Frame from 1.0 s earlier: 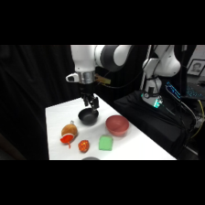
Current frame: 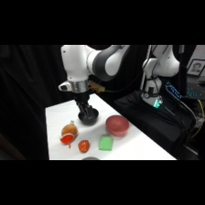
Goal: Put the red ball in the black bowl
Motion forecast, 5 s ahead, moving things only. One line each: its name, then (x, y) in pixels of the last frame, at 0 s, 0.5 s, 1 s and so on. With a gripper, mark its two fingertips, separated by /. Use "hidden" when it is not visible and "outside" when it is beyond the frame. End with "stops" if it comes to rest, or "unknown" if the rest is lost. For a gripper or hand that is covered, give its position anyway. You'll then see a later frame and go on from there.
red ball with yellow spots: (84, 146) (84, 146) (84, 146) (84, 146) (84, 146) (84, 146) (83, 145) (82, 137) (81, 127) (81, 116) (83, 109)
gripper: (81, 111)/(88, 119) (78, 120)/(85, 129) (78, 130)/(85, 139) (79, 136)/(85, 145) (79, 140)/(86, 150) (80, 143)/(85, 150) (81, 145)/(82, 146) (77, 140)/(78, 141) (76, 127)/(77, 128) (78, 116)/(79, 117) (81, 109)/(82, 110)

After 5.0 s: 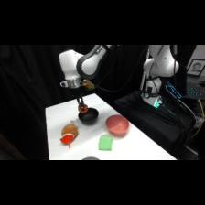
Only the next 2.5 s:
red ball with yellow spots: (83, 109) (85, 107) (86, 111) (87, 114) (87, 117) (87, 117)
gripper: (81, 109)/(82, 110) (84, 107)/(84, 108) (85, 110)/(85, 111) (85, 110)/(85, 113) (85, 103)/(85, 109) (84, 95)/(84, 100)

